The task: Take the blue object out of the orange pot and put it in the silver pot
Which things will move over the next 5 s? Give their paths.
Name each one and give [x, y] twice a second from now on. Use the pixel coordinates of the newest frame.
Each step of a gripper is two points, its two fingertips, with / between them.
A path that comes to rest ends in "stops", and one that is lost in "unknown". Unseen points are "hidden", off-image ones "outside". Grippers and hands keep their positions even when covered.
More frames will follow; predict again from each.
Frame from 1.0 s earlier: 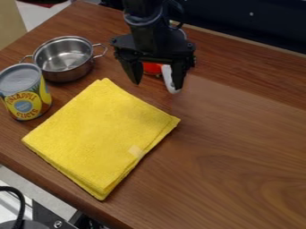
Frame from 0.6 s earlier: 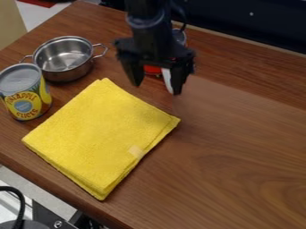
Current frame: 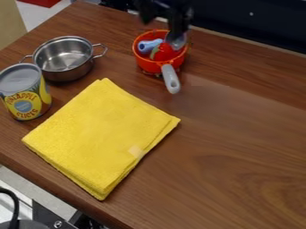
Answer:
blue-handled scoop: [162, 43] [162, 43] [162, 43] [162, 43] [163, 43] [162, 43] [162, 42] [162, 42] [160, 37] [158, 21] [129, 21]
black robot gripper: [145, 24]/[175, 38] [150, 12]/[172, 32] [152, 13]/[171, 33] [156, 20]/[173, 42] [161, 26]/[175, 46] [165, 35]/[174, 46] [167, 38]/[174, 45] [166, 38]/[173, 45] [164, 32]/[171, 38] [163, 16]/[169, 22] [134, 16]/[139, 22]

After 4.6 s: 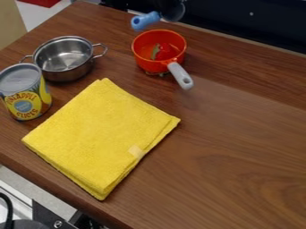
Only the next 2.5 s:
blue-handled scoop: [158, 16] [121, 22] [85, 28] [73, 39] [71, 46] [66, 52]
black robot gripper: [163, 11]/[169, 17] [126, 17]/[132, 23] [89, 23]/[95, 28] [78, 33]/[83, 39] [75, 40]/[80, 45] [69, 45]/[76, 50]

